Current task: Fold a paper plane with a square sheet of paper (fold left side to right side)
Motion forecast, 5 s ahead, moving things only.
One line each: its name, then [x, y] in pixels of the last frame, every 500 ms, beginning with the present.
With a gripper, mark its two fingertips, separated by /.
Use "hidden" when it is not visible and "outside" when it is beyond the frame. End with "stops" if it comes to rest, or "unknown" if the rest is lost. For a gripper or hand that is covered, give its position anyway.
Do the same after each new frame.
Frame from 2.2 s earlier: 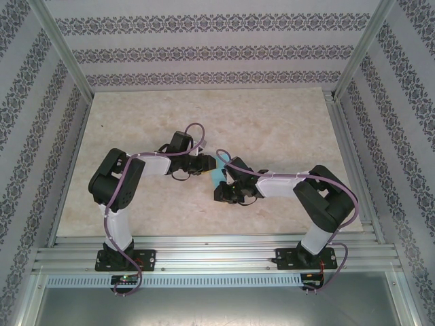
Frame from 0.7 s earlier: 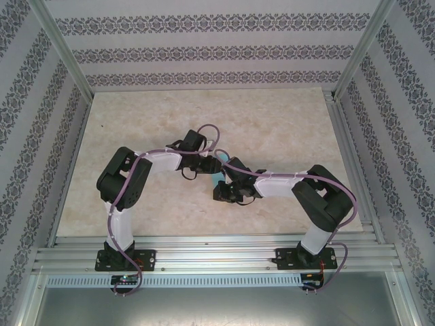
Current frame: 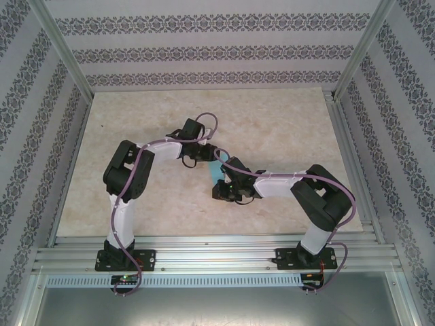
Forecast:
robot's left gripper: [211, 158]/[218, 157] [204, 151]/[211, 150] [187, 146]/[196, 144] [192, 175]/[201, 171] [192, 174]/[201, 171] [192, 171]/[202, 169] [193, 170]/[203, 171] [201, 177]/[211, 181] [204, 185]/[213, 192] [205, 187]/[214, 194] [205, 188]/[214, 195]
robot's right gripper: [214, 198]/[217, 198] [213, 197]/[217, 198] [222, 175]/[231, 177] [231, 184]/[242, 187] [231, 186]/[241, 188] [226, 192]/[235, 194] [224, 190]/[233, 193] [224, 184]/[231, 188] [221, 183]/[227, 187] [218, 180]/[226, 185] [217, 182]/[224, 186]

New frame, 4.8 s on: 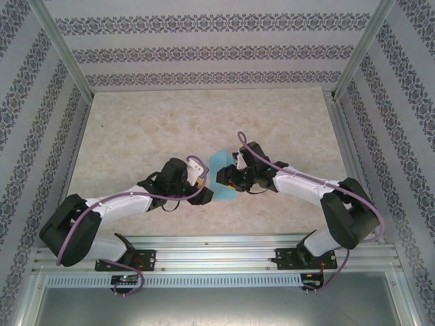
robot's left gripper: [204, 187]/[214, 194] [212, 193]/[220, 201] [223, 191]/[232, 200] [223, 191]/[225, 193] [221, 191]/[221, 192] [217, 186]/[217, 186] [212, 185]/[212, 185] [211, 183]/[211, 183] stops
robot's right gripper: [216, 182]/[224, 185] [220, 179]/[226, 184] [220, 177]/[226, 182] [221, 178]/[226, 182] [223, 180]/[229, 185] [231, 180]/[235, 183] [229, 196]/[231, 197] stops

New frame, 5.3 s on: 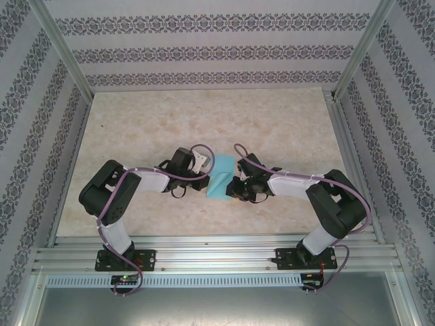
robot's right gripper: [227, 195]/[231, 196] [232, 176]/[237, 178] [236, 176]/[241, 178] [236, 182]/[240, 183] [230, 190]/[233, 191] [231, 194]/[233, 194] stops

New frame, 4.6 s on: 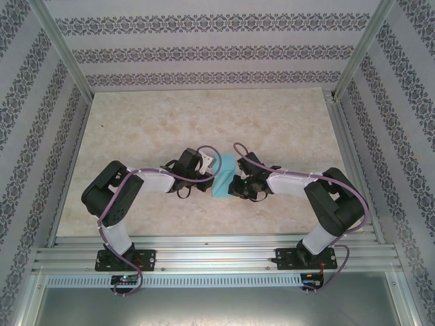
robot's right gripper: [230, 194]/[232, 194] [230, 194]/[232, 194] [230, 193]/[232, 194] [230, 193]/[232, 194] [230, 193]/[232, 194] [230, 193]/[232, 194] [229, 194]/[232, 195] [229, 193]/[232, 194] [230, 187]/[234, 188] [221, 175]/[222, 176] [218, 178]/[220, 179]

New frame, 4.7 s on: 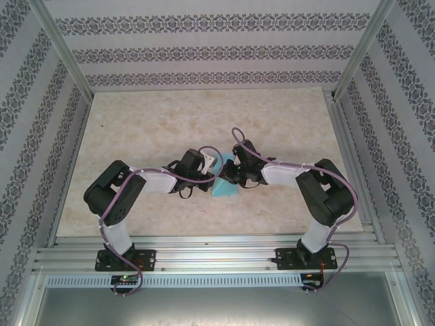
robot's left gripper: [213, 180]/[213, 181] [213, 181]/[213, 181] [213, 181]/[213, 181] [213, 181]/[213, 181] [213, 181]/[213, 181] [209, 170]/[214, 173] [215, 188]/[216, 189] [215, 191]/[216, 191] stops

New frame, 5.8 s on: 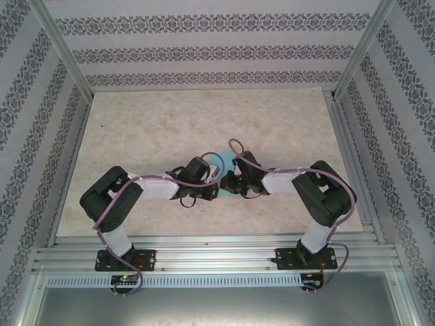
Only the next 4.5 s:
robot's left gripper: [216, 194]/[216, 194] [216, 194]/[216, 194] [215, 194]/[216, 194] [215, 194]/[216, 194] [215, 194]/[216, 194] [213, 196]/[213, 196] [207, 199]/[208, 199] [199, 188]/[206, 187] [213, 178]/[219, 176] [215, 176]/[215, 176]
robot's right gripper: [221, 187]/[221, 187] [226, 179]/[226, 180] [235, 170]/[236, 171] [237, 165]/[238, 165] [227, 178]/[228, 178] [227, 178]/[228, 178] [226, 177]/[228, 178] [230, 166]/[236, 169] [237, 179]/[244, 182] [232, 178]/[240, 182]

